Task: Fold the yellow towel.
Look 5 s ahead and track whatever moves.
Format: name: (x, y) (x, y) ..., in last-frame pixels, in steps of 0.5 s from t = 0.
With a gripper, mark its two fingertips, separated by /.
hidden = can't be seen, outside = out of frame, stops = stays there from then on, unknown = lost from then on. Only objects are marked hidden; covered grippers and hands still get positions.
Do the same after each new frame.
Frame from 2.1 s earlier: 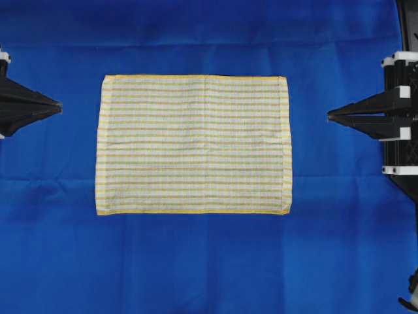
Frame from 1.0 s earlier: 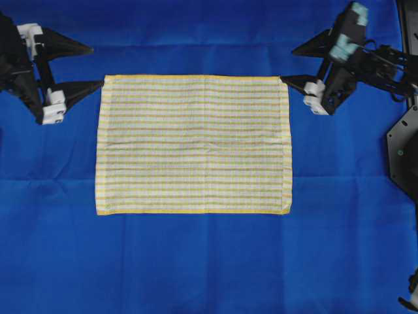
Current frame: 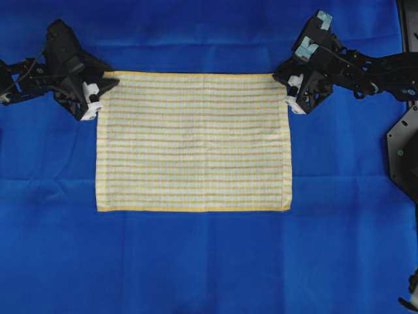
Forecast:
yellow checked towel: (194, 142) (194, 138) (193, 139) (194, 147) (194, 155) (192, 166) stops
robot's left gripper: (108, 71)/(115, 84) (110, 76)/(112, 80) (108, 64)/(111, 68) (113, 75)/(115, 79) (105, 119)/(105, 124) (98, 159)/(98, 163) (103, 163)/(103, 168) (105, 148)/(104, 186) (107, 118)/(112, 153) (108, 110)/(114, 144) (105, 117)/(111, 146)
robot's right gripper: (278, 77)/(285, 67) (281, 75)/(284, 71) (287, 65)/(290, 61) (288, 72)/(291, 67) (289, 114)/(291, 109) (288, 159)/(289, 153) (288, 174)/(289, 167) (280, 203)/(283, 168) (276, 154)/(285, 122) (277, 147)/(288, 119) (277, 148)/(289, 121)

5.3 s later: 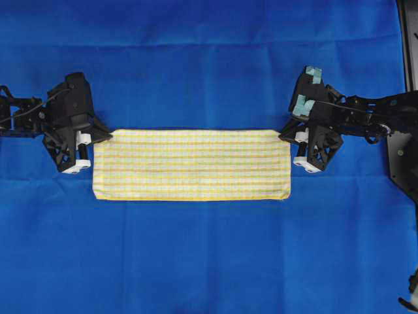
yellow checked towel: (192, 165) (193, 150) (195, 135) (199, 122) (209, 113) (219, 103) (228, 101) (246, 108) (245, 113) (230, 120) (217, 127)
robot's left gripper: (104, 134)/(105, 139) (98, 131)/(98, 135) (104, 117)/(105, 121) (104, 115)/(105, 119) (125, 161)/(125, 165) (186, 182)/(185, 187) (230, 191)/(230, 196) (256, 198)/(256, 202) (259, 200)/(259, 204) (217, 203)/(217, 207) (202, 209)/(202, 213)
robot's right gripper: (282, 138)/(285, 131) (282, 133)/(284, 128) (288, 114)/(290, 109) (294, 105)/(296, 100) (284, 50)/(288, 46) (256, 8)/(260, 4) outside (249, 2)/outside (250, 13)/(254, 9) (215, 17)/(218, 13) (204, 25)/(207, 21)

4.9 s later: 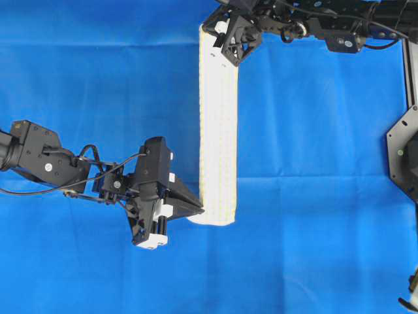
yellow checked towel: (218, 126) (210, 128) (203, 131) (200, 132) (200, 132) (200, 132) (200, 132) (201, 129) (202, 124) (201, 122) (200, 119)
robot's left gripper: (203, 209)/(202, 212) (200, 203)/(199, 231) (187, 194)/(184, 223) (169, 140)/(169, 171) (164, 118)/(166, 151) (161, 59)/(171, 99) (163, 25)/(181, 59) (166, 22)/(183, 49) (178, 37)/(180, 40) (177, 31)/(180, 34) (179, 17)/(181, 21)
robot's right gripper: (204, 24)/(207, 20) (197, 28)/(201, 23) (194, 37)/(209, 11) (231, 74)/(243, 43) (245, 106)/(252, 72) (237, 71)/(252, 36) (230, 46)/(251, 20) (222, 51)/(243, 30) (229, 43)/(233, 39) (228, 40)/(233, 37) (231, 29)/(235, 26)

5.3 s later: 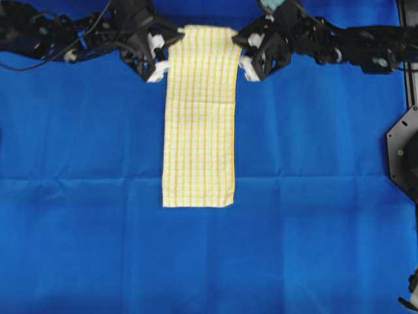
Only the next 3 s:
yellow checked towel: (200, 118) (199, 143) (199, 154) (199, 159) stops
robot's left gripper: (181, 33)/(183, 37) (176, 120)/(176, 125) (172, 164)/(172, 169) (171, 183)/(171, 188) (173, 187)/(173, 193) (170, 174)/(168, 202) (138, 161)/(134, 190)
robot's right gripper: (234, 39)/(238, 36) (236, 109)/(239, 104) (233, 154)/(235, 148) (228, 176)/(230, 170) (225, 178)/(227, 172) (223, 191)/(232, 161) (274, 178)/(275, 142)

